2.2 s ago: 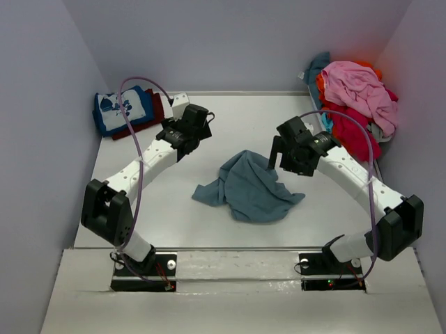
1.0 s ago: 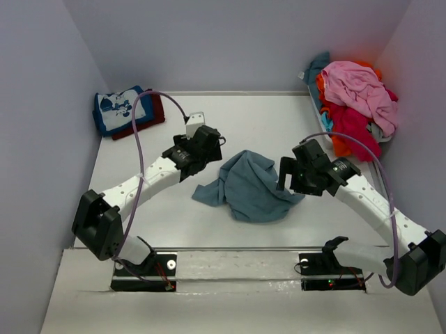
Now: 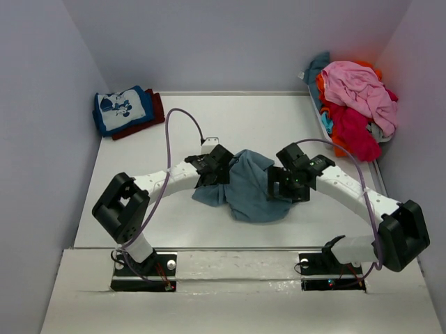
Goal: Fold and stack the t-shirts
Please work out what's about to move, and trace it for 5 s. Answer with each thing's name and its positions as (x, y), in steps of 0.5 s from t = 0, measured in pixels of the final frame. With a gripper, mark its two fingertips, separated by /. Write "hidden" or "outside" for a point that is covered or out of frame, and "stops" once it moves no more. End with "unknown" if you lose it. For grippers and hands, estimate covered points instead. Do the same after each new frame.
teal t-shirt: (249, 189) (249, 189) (249, 189) (249, 189) (249, 189) (250, 182) (251, 169) (245, 178) (244, 189) (243, 198) (241, 197)
robot's left gripper: (199, 179)/(221, 178) (198, 180)/(220, 179) (196, 182)/(218, 181) (201, 186)/(223, 186) (206, 191)/(221, 192) (217, 187)/(217, 187) (219, 152)/(219, 152) (189, 144)/(189, 144) (187, 155)/(187, 155) (195, 165)/(195, 165) (194, 156)/(194, 156)
robot's right gripper: (268, 199)/(291, 201) (272, 208)/(295, 210) (264, 214)/(286, 216) (258, 204)/(280, 207) (260, 206)/(278, 208) (267, 200)/(267, 200) (270, 164)/(270, 164) (287, 156)/(287, 156) (288, 161)/(288, 161) (271, 196)/(286, 196) (272, 207)/(288, 207)

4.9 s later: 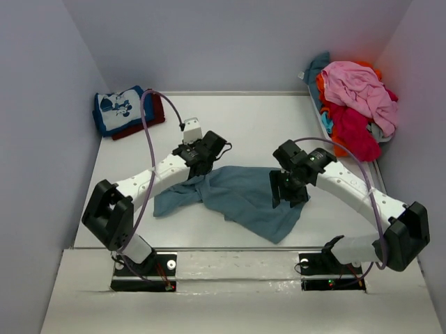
teal t-shirt: (242, 198) (240, 197) (238, 196) (237, 195) (238, 182) (239, 170) (241, 172) (238, 176) (238, 175) (242, 166) (245, 156)
robot's left gripper: (193, 157)/(193, 157) (198, 155)/(198, 155) (196, 152)/(196, 152) (196, 146)/(196, 146) (194, 143)/(194, 143) (172, 126)/(172, 126) (157, 147)/(157, 147) (133, 149)/(133, 149) (132, 137)/(132, 137) (150, 121)/(150, 121) (150, 101)/(150, 101)
robot's right gripper: (273, 207)/(289, 206) (267, 221)/(284, 220) (267, 226)/(283, 225) (272, 230)/(277, 229) (271, 210)/(271, 210) (285, 156)/(285, 156) (313, 157)/(313, 157) (331, 156)/(331, 156) (331, 134)/(331, 134) (318, 113)/(318, 113) (310, 97)/(310, 97)

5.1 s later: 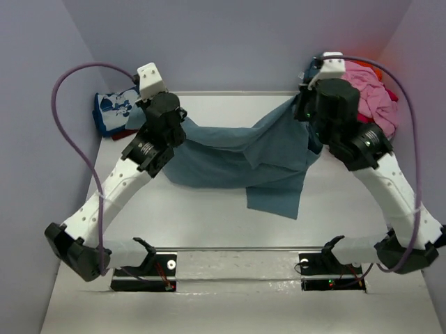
teal t-shirt: (246, 154) (240, 133) (247, 110) (247, 113) (246, 117) (245, 121) (243, 120) (244, 115) (241, 124) (245, 117) (256, 99)
robot's left gripper: (155, 95)/(155, 95) (167, 70)/(167, 70) (157, 62)/(157, 62) (160, 59)/(160, 59) (168, 68)/(168, 68) (175, 73)/(175, 73) (176, 92)/(176, 92) (163, 72)/(163, 72) (153, 78)/(153, 78) (177, 89)/(177, 89) (168, 61)/(168, 61)
robot's right gripper: (297, 93)/(297, 93) (287, 78)/(287, 78) (295, 59)/(295, 59) (292, 49)/(292, 49) (288, 56)/(288, 56) (268, 70)/(268, 70) (270, 85)/(270, 85) (292, 75)/(292, 75) (316, 74)/(316, 74) (279, 86)/(279, 86) (315, 71)/(315, 71)

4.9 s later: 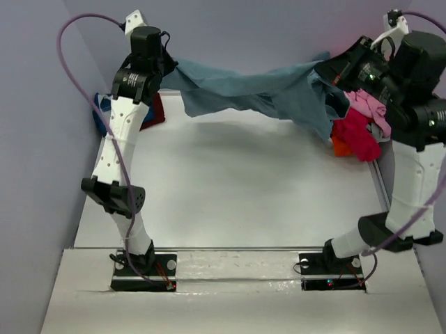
teal t-shirt: (256, 95) (252, 117) (249, 138) (247, 136) (247, 112) (242, 129) (236, 162) (233, 178) stops
robot's left gripper: (169, 60)/(169, 60) (181, 107)/(181, 107) (189, 91)/(189, 91) (188, 94)/(188, 94) (178, 63)/(178, 63) (176, 103)/(176, 103) (153, 126)/(175, 115) (185, 138)/(202, 133) (189, 124)/(204, 119) (191, 151)/(206, 148) (188, 157)/(203, 155)
robot's right gripper: (314, 64)/(314, 64) (303, 123)/(303, 123) (280, 114)/(280, 114) (268, 95)/(268, 95) (284, 77)/(284, 77) (289, 121)/(290, 122) (286, 148)/(296, 152) (267, 144)/(274, 147) (262, 133)/(268, 135) stops

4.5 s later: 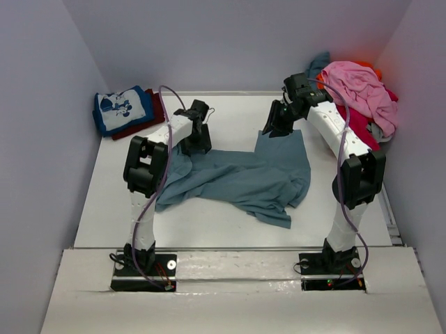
robot's left gripper: (191, 155)/(206, 152) (186, 156)/(201, 154) (169, 156)/(185, 152) (190, 140)/(206, 139) (200, 155)/(215, 155) (198, 155)/(213, 155) (193, 156)/(208, 155) (192, 156)/(207, 156) (170, 165)/(186, 163) (160, 164)/(176, 162) (150, 171)/(166, 167)
robot's right gripper: (261, 133)/(268, 136) (261, 137)/(267, 139) (260, 139)/(267, 142) (261, 139)/(267, 142) (261, 139)/(267, 142) (261, 139)/(267, 142) (269, 171)/(269, 171) stops

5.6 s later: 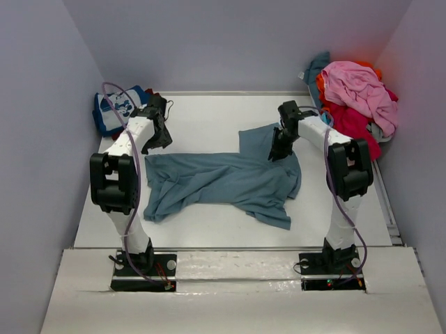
teal t-shirt: (226, 177) (226, 177) (226, 177) (226, 177) (226, 177) (226, 177) (226, 177) (226, 177) (226, 176) (226, 173) (231, 161)
robot's left gripper: (148, 153)/(164, 147) (166, 150)/(181, 146) (164, 150)/(179, 146) (161, 159)/(176, 154) (154, 166)/(169, 160) (156, 166)/(171, 159) (156, 166)/(171, 159) (163, 164)/(167, 162) (168, 162)/(168, 162) (173, 135)/(173, 135) (174, 124)/(174, 124)
robot's right gripper: (268, 158)/(271, 159) (266, 144)/(271, 146) (260, 140)/(275, 145) (261, 133)/(277, 138) (265, 136)/(281, 141) (267, 136)/(284, 141) (265, 134)/(282, 138) (274, 139)/(279, 140) (278, 141)/(278, 141) (282, 129)/(282, 129) (293, 105)/(293, 105)

